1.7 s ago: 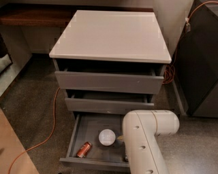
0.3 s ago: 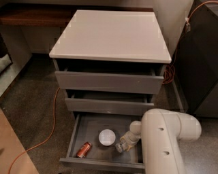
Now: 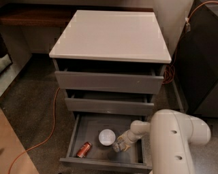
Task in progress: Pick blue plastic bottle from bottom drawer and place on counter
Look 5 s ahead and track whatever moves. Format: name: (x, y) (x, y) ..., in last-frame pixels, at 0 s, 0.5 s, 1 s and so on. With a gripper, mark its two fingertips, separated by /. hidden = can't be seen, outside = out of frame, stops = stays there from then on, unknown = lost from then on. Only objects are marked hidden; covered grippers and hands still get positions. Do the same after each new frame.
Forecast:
clear plastic bottle with blue label: (123, 142) (117, 140) (113, 140) (111, 141) (108, 141) (109, 141) (108, 137) (109, 131) (111, 124) (114, 116) (115, 114)
robot gripper: (117, 139)/(124, 151) (112, 137)/(118, 149) (108, 137)/(115, 150) (105, 138)/(113, 151) (102, 138)/(111, 152) (101, 138)/(111, 151) (100, 134)/(112, 148) (100, 130)/(113, 142) (102, 124)/(116, 136) (103, 118)/(118, 129) (104, 116)/(120, 126)

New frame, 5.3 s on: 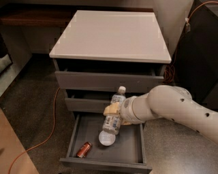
clear plastic bottle with blue label: (115, 111) (113, 104) (110, 94) (111, 83) (112, 73) (114, 64) (115, 61) (111, 56) (109, 51) (110, 47) (112, 45)
robot gripper: (104, 114)/(120, 124) (100, 107)/(117, 116) (97, 100)/(115, 108) (98, 88)/(116, 96) (98, 77)/(116, 87) (101, 66)/(118, 77) (102, 63)/(119, 74) (99, 57)/(116, 69) (96, 49)/(113, 62) (98, 45)/(113, 58) (101, 41)/(115, 56)

